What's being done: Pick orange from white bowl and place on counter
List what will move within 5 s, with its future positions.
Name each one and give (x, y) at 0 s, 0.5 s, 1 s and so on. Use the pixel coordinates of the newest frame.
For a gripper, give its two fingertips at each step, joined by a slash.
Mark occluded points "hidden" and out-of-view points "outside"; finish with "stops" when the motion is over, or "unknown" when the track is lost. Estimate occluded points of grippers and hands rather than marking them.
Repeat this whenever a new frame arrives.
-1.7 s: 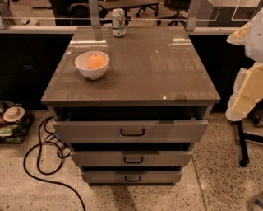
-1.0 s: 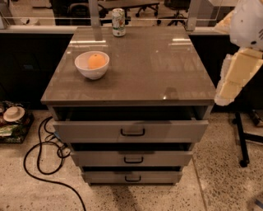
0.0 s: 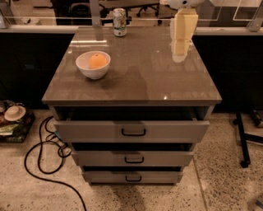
robot gripper: (178, 60)/(177, 56) (166, 56)/(165, 53) (154, 52)/(153, 49) (142, 52)/(142, 49) (131, 52)/(130, 49) (122, 52)/(121, 48) (117, 51)/(116, 48) (114, 48)/(113, 44) (117, 43)/(115, 40) (110, 46)/(109, 43) (106, 49)/(105, 45)

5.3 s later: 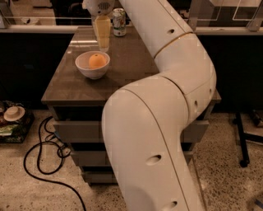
robot gripper: (104, 50)/(103, 47) (101, 50)/(100, 47) (95, 51)/(94, 48) (97, 54)/(96, 50) (99, 56)/(97, 52) (96, 58)/(95, 54) (94, 59)/(93, 55) (93, 61)/(92, 56) (93, 64)/(92, 57) (94, 67)/(93, 57) (94, 67)/(93, 57)

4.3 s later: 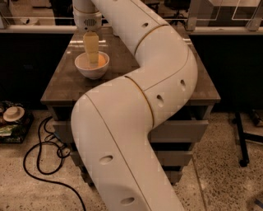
orange: (97, 62) (97, 62) (97, 62) (97, 62) (97, 62) (97, 62) (97, 63) (97, 62) (99, 59) (103, 55) (107, 51)
robot gripper: (94, 67)/(92, 57) (94, 67)/(93, 57) (95, 67)/(93, 57) (95, 67)/(93, 57) (96, 68)/(94, 58) (96, 68)/(95, 58) (96, 68)/(95, 59) (96, 66)/(95, 59) (98, 61)/(97, 56) (102, 58)/(101, 52) (106, 54)/(104, 49)

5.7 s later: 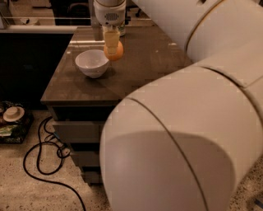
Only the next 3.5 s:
orange: (113, 51) (123, 54) (130, 59) (134, 64) (136, 66) (135, 64) (135, 63) (135, 62)
robot gripper: (112, 54)/(111, 48) (123, 57)/(122, 51) (131, 62)/(129, 56) (135, 66)/(133, 60) (136, 67)/(134, 61) (136, 67)/(134, 60) (136, 66)/(134, 58) (136, 68)/(134, 56)

